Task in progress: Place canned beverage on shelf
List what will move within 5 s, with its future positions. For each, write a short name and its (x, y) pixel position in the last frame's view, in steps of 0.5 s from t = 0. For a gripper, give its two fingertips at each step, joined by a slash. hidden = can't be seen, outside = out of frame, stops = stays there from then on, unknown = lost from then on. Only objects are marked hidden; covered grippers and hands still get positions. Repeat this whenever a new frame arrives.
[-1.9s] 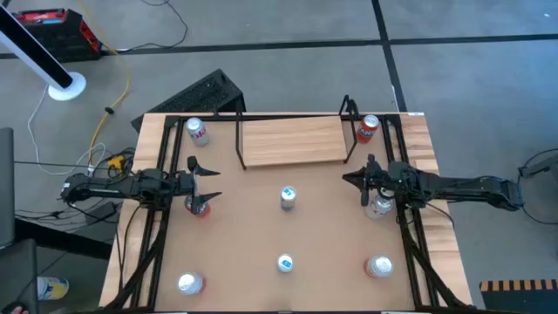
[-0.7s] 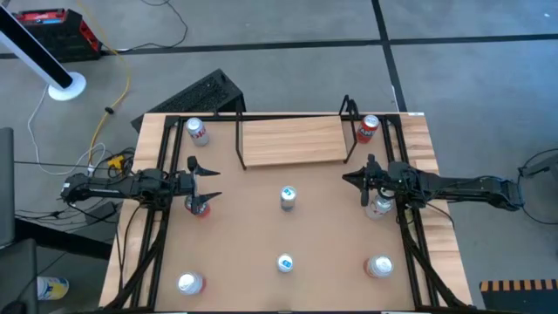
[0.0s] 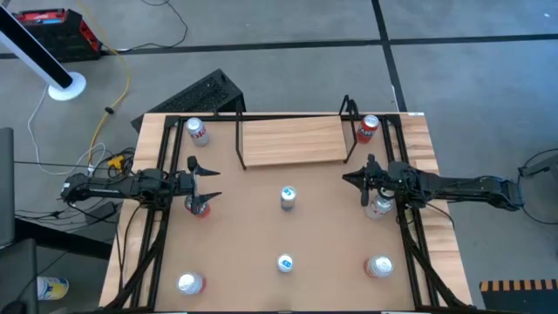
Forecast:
slim blue and silver can: (288, 199) (288, 199) (288, 199) (288, 199) (288, 199) (288, 199) (288, 199) (288, 199) (288, 199) (288, 199) (295, 179)
robot's left gripper: (221, 175)/(222, 192) (221, 175)/(222, 192) (220, 173)/(222, 190) (214, 159)/(218, 174) (210, 156)/(213, 172) (209, 154)/(213, 171) (213, 157)/(217, 174) stops
robot's right gripper: (342, 178)/(343, 176) (342, 178)/(343, 176) (342, 178)/(343, 176) (342, 170)/(343, 168) (341, 167)/(341, 163) (310, 190)/(308, 176) (290, 206)/(286, 186) (281, 198)/(281, 180) (280, 203)/(281, 185) (283, 204)/(284, 186) (289, 188)/(289, 173)

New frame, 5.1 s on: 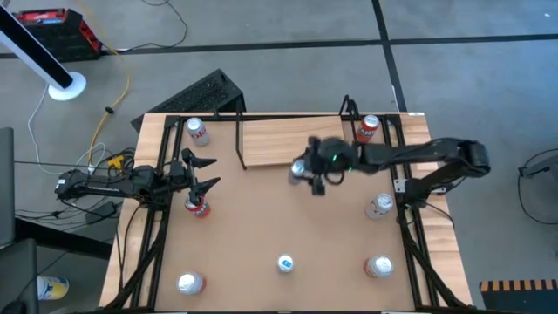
slim blue and silver can: (297, 172) (319, 136) (325, 135) (325, 137) (325, 137) (325, 137) (325, 137) (326, 137) (326, 135) (329, 132) (330, 131)
robot's right gripper: (293, 177)/(293, 162) (314, 137)/(315, 124) (320, 136)/(322, 122) (317, 132)/(322, 116) (318, 127)/(330, 115) (320, 129)/(333, 118) (320, 133)/(333, 122) (321, 134)/(331, 124) (324, 132)/(329, 120) stops

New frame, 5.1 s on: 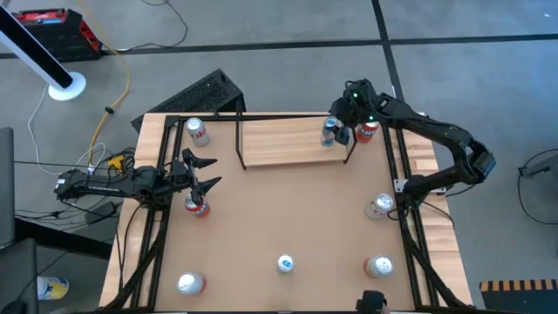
slim blue and silver can: (330, 132) (330, 132) (330, 132) (330, 132) (330, 131) (330, 130) (331, 124) (332, 117) (333, 113) stops
robot's right gripper: (324, 129)/(328, 113) (323, 146)/(325, 131) (326, 152)/(326, 152) (328, 144)/(328, 144) (326, 144)/(326, 144) (327, 138)/(327, 138) (333, 129)/(333, 129) (335, 121)/(335, 121) (334, 119)/(334, 119) (328, 122)/(328, 122) (319, 150)/(319, 150)

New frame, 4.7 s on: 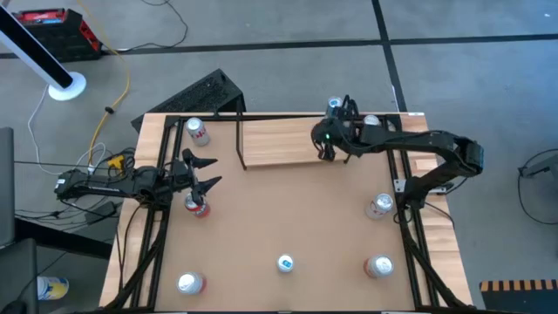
slim blue and silver can: (285, 263) (285, 263) (285, 263) (285, 263) (285, 263) (285, 263) (285, 264) (285, 265) (285, 264) (286, 258) (287, 243)
robot's right gripper: (323, 129)/(323, 128) (314, 170)/(315, 169) (289, 242)/(287, 239) (287, 262)/(277, 246) (282, 272)/(276, 250) (286, 272)/(281, 249) (286, 272)/(282, 250) (287, 275)/(282, 253) (287, 273)/(283, 251) (286, 276)/(281, 254) (285, 272)/(281, 256)

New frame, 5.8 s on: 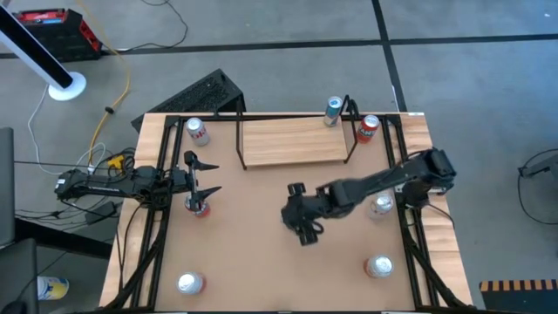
slim blue and silver can: (289, 218) (287, 216) (287, 217) (287, 218) (287, 217) (287, 217) (287, 217) (287, 217) (289, 216) (299, 203) (313, 169)
robot's right gripper: (289, 229)/(286, 213) (286, 227)/(284, 210) (286, 227)/(284, 210) (286, 228)/(284, 211) (285, 227)/(283, 207) (278, 219)/(285, 199) (286, 220)/(292, 200) (284, 221)/(289, 202) (285, 220)/(290, 203) (301, 203)/(303, 188) (328, 148)/(330, 134)

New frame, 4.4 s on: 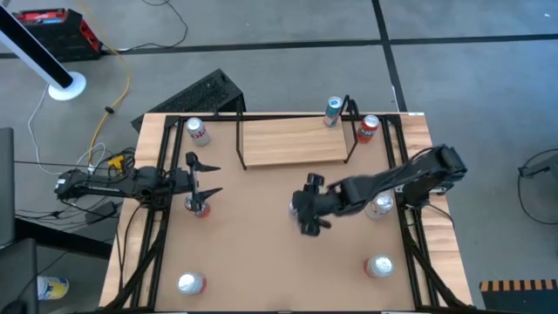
slim blue and silver can: (296, 209) (310, 176) (325, 142) (332, 130) stops
robot's left gripper: (220, 169)/(222, 187) (223, 176)/(224, 192) (223, 176)/(224, 191) (223, 177)/(224, 191) (223, 177)/(224, 191) (223, 177)/(224, 191) (222, 176)/(224, 189) (222, 176)/(224, 189) (222, 176)/(224, 190) (221, 182)/(219, 199) (218, 191)/(215, 210)
robot's right gripper: (295, 211)/(297, 196) (325, 157)/(327, 142) (331, 130)/(333, 118) (333, 129)/(336, 118) (332, 130)/(334, 118) (336, 129)/(339, 118) (338, 130)/(340, 119) (338, 131)/(342, 115) (332, 117)/(337, 100) (315, 182)/(310, 159) (300, 219)/(296, 195)

